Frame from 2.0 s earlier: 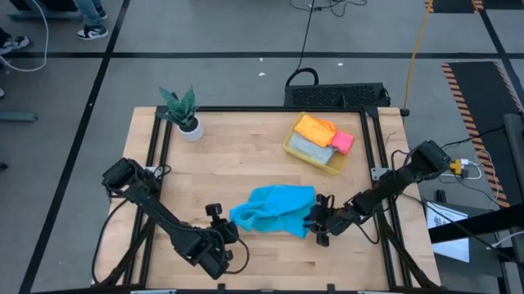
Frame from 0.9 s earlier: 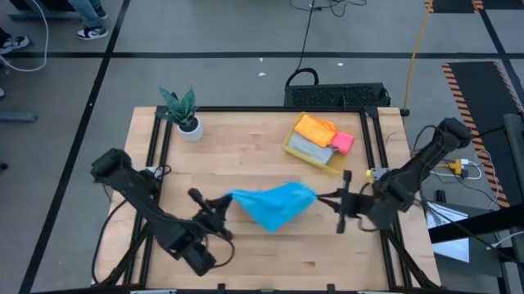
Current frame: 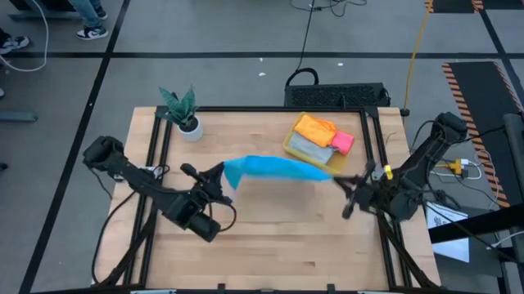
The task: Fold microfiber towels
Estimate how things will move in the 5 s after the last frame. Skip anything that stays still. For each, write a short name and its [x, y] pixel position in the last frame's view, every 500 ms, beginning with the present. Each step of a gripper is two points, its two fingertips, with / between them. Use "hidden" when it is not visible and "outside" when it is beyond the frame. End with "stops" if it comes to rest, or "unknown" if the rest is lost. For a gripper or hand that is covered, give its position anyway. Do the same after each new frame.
blue microfiber towel: [274, 170] [284, 191] [287, 203] [285, 206] [271, 203] [277, 213] [282, 225] [283, 231] stops
robot's left gripper: [225, 161]/[225, 162] [231, 200]/[232, 204] [246, 201]/[247, 206] [243, 194]/[244, 199] [233, 177]/[234, 182] [260, 182]/[261, 187] [258, 190]/[259, 195] [274, 195]/[274, 200] [272, 204]/[272, 208] stops
robot's right gripper: [333, 174]/[333, 174] [318, 224]/[318, 224] [310, 250]/[310, 249] [321, 245]/[319, 238] [315, 224]/[315, 222] [312, 232]/[312, 232] [320, 258]/[320, 258] [301, 203]/[301, 203] [301, 183]/[303, 180] [291, 202]/[291, 198] [294, 191]/[295, 187]

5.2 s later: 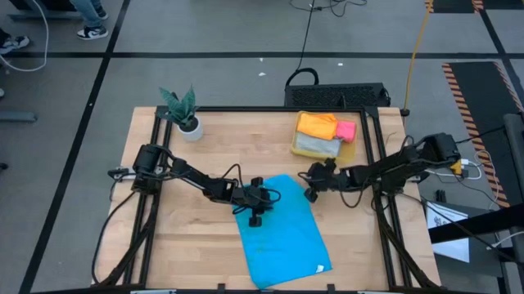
robot's left gripper: [270, 203]/[270, 208] [271, 203]/[271, 208] [271, 203]/[271, 208] [271, 203]/[271, 208] [271, 203]/[271, 208] [271, 203]/[271, 208] [272, 201]/[271, 206] [266, 201]/[266, 206] [270, 167]/[272, 171] [265, 166]/[267, 169] [275, 191]/[276, 194]
robot's right gripper: [303, 179]/[305, 176] [294, 190]/[295, 187] [291, 202]/[291, 199] [288, 216]/[287, 213] [289, 205]/[289, 201] [293, 192]/[295, 187] [289, 208]/[289, 203] [288, 215]/[287, 210] stops

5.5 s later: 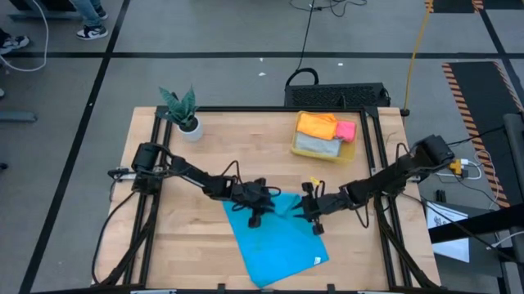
blue microfiber towel: [274, 236] [274, 235] [275, 231] [280, 218] [278, 212] [275, 211] [273, 211] [273, 215] [276, 217] stops
robot's left gripper: [275, 206]/[274, 211] [275, 203]/[275, 207] [254, 194]/[255, 199] [245, 191]/[246, 196] [242, 187]/[243, 191] [244, 190]/[245, 194] [248, 184]/[250, 189] [250, 187]/[251, 192] [244, 244]/[243, 249] [246, 258]/[244, 263] [244, 257]/[242, 262]
robot's right gripper: [293, 216]/[291, 210] [282, 215]/[280, 208] [278, 187]/[278, 186] [288, 159]/[288, 158] [291, 159]/[292, 157] [293, 200]/[293, 193] [303, 221]/[303, 220] [300, 228]/[300, 227] [305, 231]/[305, 229] [309, 234]/[308, 224] [310, 181]/[311, 180]

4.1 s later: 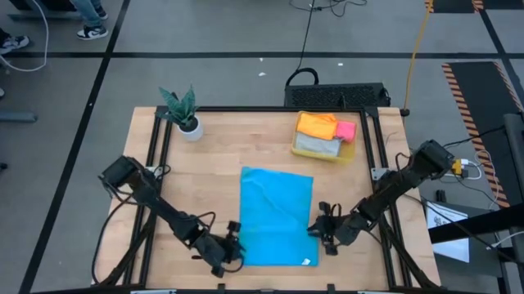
blue microfiber towel: [277, 217] [278, 220] [278, 219] [280, 216] [280, 216] [281, 216] [281, 216] [280, 216] [279, 230] [279, 219] [277, 208]
robot's left gripper: [245, 250]/[244, 255] [245, 259]/[243, 265] [245, 256]/[243, 262] [244, 256]/[242, 261] [245, 256]/[243, 261] [247, 259]/[245, 264] [249, 259]/[247, 264] [247, 262]/[247, 263] [244, 278]/[244, 278] [254, 220]/[254, 221] [247, 184]/[247, 184]
robot's right gripper: [307, 234]/[307, 230] [306, 217]/[306, 208] [310, 177]/[311, 177] [308, 174]/[308, 174] [308, 202]/[308, 202] [321, 247]/[320, 245] [322, 266]/[318, 260] [319, 261]/[319, 261] [328, 276]/[328, 276] [313, 222]/[313, 222] [311, 185]/[311, 185]

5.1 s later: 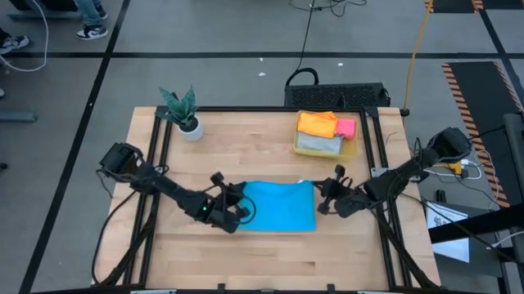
blue microfiber towel: [277, 207] [278, 202] [278, 206] [278, 212] [277, 205] [277, 202] [280, 199] [281, 196] [280, 196] stops
robot's left gripper: [246, 182]/[246, 182] [242, 179]/[242, 179] [246, 228]/[246, 228] [244, 225]/[244, 225] [246, 180]/[246, 180] [247, 181]/[247, 181] [251, 174]/[251, 174] [251, 175]/[251, 175] [247, 173]/[247, 174] [243, 170]/[245, 172] [242, 168]/[248, 174]
robot's right gripper: [312, 182]/[312, 182] [314, 177]/[314, 177] [317, 227]/[317, 227] [319, 231]/[319, 231] [312, 184]/[312, 184] [312, 185]/[312, 185] [318, 176]/[318, 176] [316, 174]/[316, 174] [314, 173]/[317, 168] [313, 174]/[316, 169] [311, 194]/[311, 191]

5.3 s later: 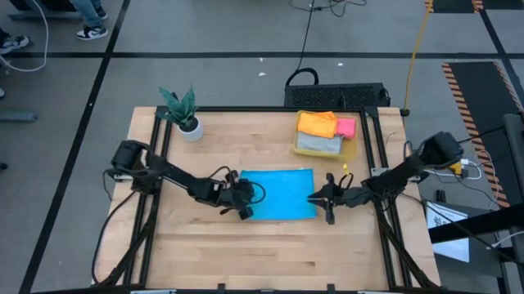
blue microfiber towel: [278, 194] [276, 198] [275, 203] [272, 201] [268, 196] [267, 197] [269, 200] [271, 200] [278, 208] [284, 214] [283, 212]
robot's left gripper: [254, 188]/[256, 193] [245, 190]/[245, 190] [252, 206]/[252, 206] [244, 196]/[245, 196] [242, 183]/[245, 189] [235, 173]/[241, 179] [241, 168]/[245, 172] [251, 193]/[253, 197] [254, 189]/[256, 193] [255, 187]/[256, 192] [252, 183]/[253, 188]
robot's right gripper: [307, 200]/[307, 197] [307, 213]/[307, 213] [301, 213]/[301, 213] [302, 190]/[302, 190] [295, 195]/[295, 195] [296, 191]/[296, 191] [296, 209]/[296, 209] [302, 193]/[302, 193] [306, 228]/[306, 228] [290, 192]/[290, 192] [296, 176]/[296, 176]

